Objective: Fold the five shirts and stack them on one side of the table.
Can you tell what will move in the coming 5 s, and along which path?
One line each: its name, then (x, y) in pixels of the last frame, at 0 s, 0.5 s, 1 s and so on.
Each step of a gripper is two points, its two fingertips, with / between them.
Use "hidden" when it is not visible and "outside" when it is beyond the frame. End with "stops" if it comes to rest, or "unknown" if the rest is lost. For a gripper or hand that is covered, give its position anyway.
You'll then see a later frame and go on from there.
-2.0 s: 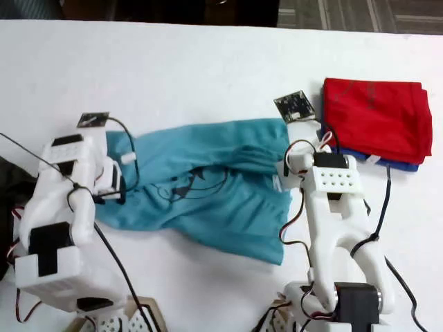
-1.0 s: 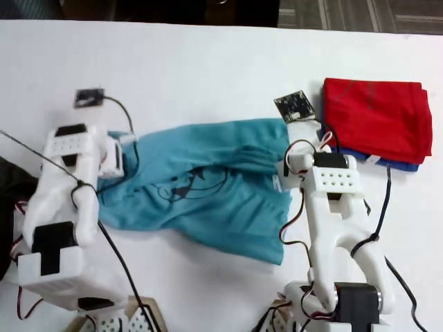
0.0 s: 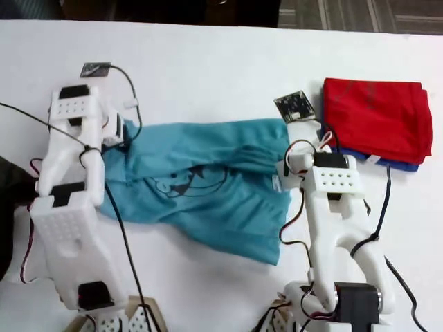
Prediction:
teal printed T-shirt: (201, 182) (200, 182) (200, 182) (200, 182) (201, 181) (202, 180) (205, 175) (208, 170) (225, 179) (228, 174) (224, 184)
left gripper: (125, 149)/(118, 149) (114, 165)/(96, 163) (114, 177)/(93, 175) (115, 178)/(99, 177) (112, 173)/(102, 172) (106, 164)/(100, 164) (83, 142)/(77, 143) (61, 119)/(53, 122) (38, 132)/(31, 135) (26, 128)/(18, 132) (17, 134)/(9, 138)
right gripper: (286, 170)/(291, 169) (286, 170)/(291, 169) (286, 170)/(291, 169) (286, 165)/(292, 163) (287, 155)/(293, 154) (294, 144)/(300, 143) (323, 122)/(334, 123) (352, 100)/(367, 104) (423, 115)/(430, 118) (439, 111)/(442, 117) (440, 139)/(442, 146)

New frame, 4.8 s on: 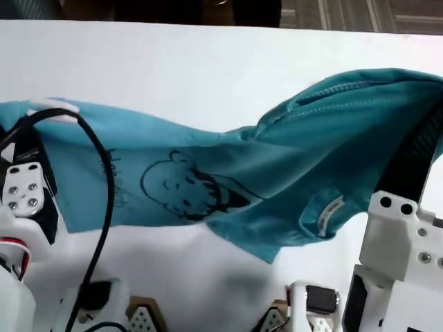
teal printed T-shirt: (228, 168) (218, 207) (232, 173) (204, 154) (204, 168) (204, 180) (206, 188) (209, 192) stops
left gripper: (20, 124)/(11, 127) (12, 150)/(5, 154) (57, 106)/(51, 109) (101, 95)/(95, 97) (109, 123)/(103, 124) (108, 158)/(103, 158) (108, 189)/(102, 189) (109, 216)/(102, 216) (120, 228)/(96, 222) (118, 201)/(102, 197) (117, 174)/(108, 172)
right gripper: (440, 106)/(442, 114) (440, 188)/(442, 194) (403, 43)/(422, 45) (289, 71)/(297, 71) (286, 113)/(293, 111) (288, 148)/(294, 146) (292, 183)/(298, 181) (298, 217)/(304, 216) (293, 225)/(308, 217) (280, 200)/(294, 193) (268, 175)/(281, 169)

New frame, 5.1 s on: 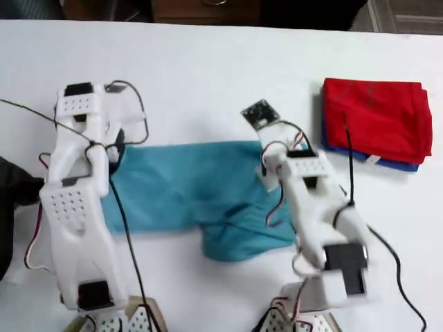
teal printed T-shirt: (206, 194) (204, 177) (204, 170) (203, 170) (202, 170) (199, 171) stops
left gripper: (116, 168)/(109, 167) (113, 145)/(107, 145) (108, 137)/(99, 137) (106, 154)/(91, 155) (104, 173)/(93, 172) (98, 175)/(91, 173) stops
right gripper: (265, 170)/(278, 165) (262, 142)/(269, 140) (263, 131)/(274, 128) (258, 138)/(277, 133) (252, 178)/(269, 170) (241, 181)/(255, 174) (239, 181)/(253, 174) (241, 183)/(255, 176) (228, 198)/(243, 188) (213, 214)/(228, 203) (205, 226)/(219, 213)

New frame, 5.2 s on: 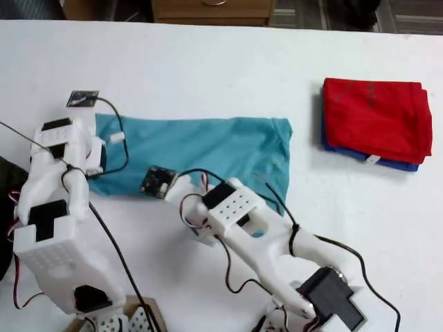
left gripper: (99, 175)/(93, 174) (99, 175)/(93, 174) (99, 175)/(93, 174) (99, 175)/(93, 174) (99, 175)/(93, 174) (99, 175)/(93, 173) (97, 173)/(91, 171) (90, 165)/(83, 164) (91, 166)/(84, 165) stops
right gripper: (202, 230)/(217, 218) (208, 217)/(222, 206) (205, 216)/(214, 209) (200, 217)/(209, 210) (203, 219)/(214, 211) (226, 218)/(239, 208) (244, 211)/(259, 202) (240, 210)/(255, 201) (223, 213)/(238, 202) (207, 215)/(221, 204) (192, 217)/(206, 205)

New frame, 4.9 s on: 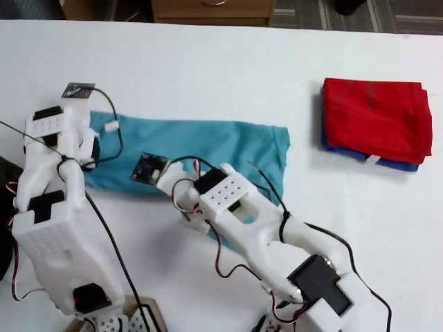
teal printed T-shirt: (194, 172) (193, 172) (192, 172) (192, 172) (192, 172) (192, 173) (191, 165) (189, 160) stops
right gripper: (193, 217)/(207, 205) (187, 218)/(201, 205) (183, 218)/(196, 206) (192, 232)/(204, 219) (206, 239)/(215, 229) (216, 228)/(222, 223) (231, 192)/(236, 188) (234, 156)/(239, 154) (240, 132)/(249, 129) (239, 141)/(254, 137) (225, 170)/(237, 165)

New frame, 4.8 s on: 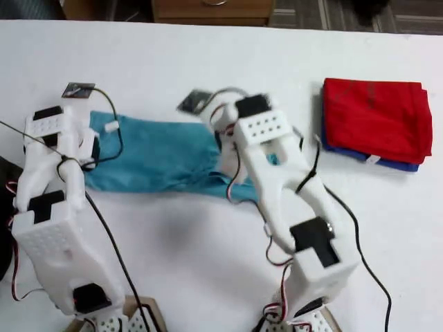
left gripper: (93, 168)/(87, 167) (93, 168)/(87, 167) (93, 168)/(87, 167) (93, 168)/(87, 167) (93, 168)/(87, 167) (93, 168)/(87, 167) (93, 168)/(87, 167) (93, 168)/(87, 167) (93, 168)/(87, 167) (90, 165)/(82, 164) (96, 159)/(78, 158)
right gripper: (225, 166)/(239, 160) (224, 176)/(233, 171) (236, 149)/(243, 145) (241, 165)/(248, 162) (236, 163)/(243, 159) (233, 149)/(240, 145) (210, 163)/(217, 160) (221, 157)/(228, 154) (249, 168)/(256, 164) (273, 173)/(281, 170) (292, 195)/(301, 192)

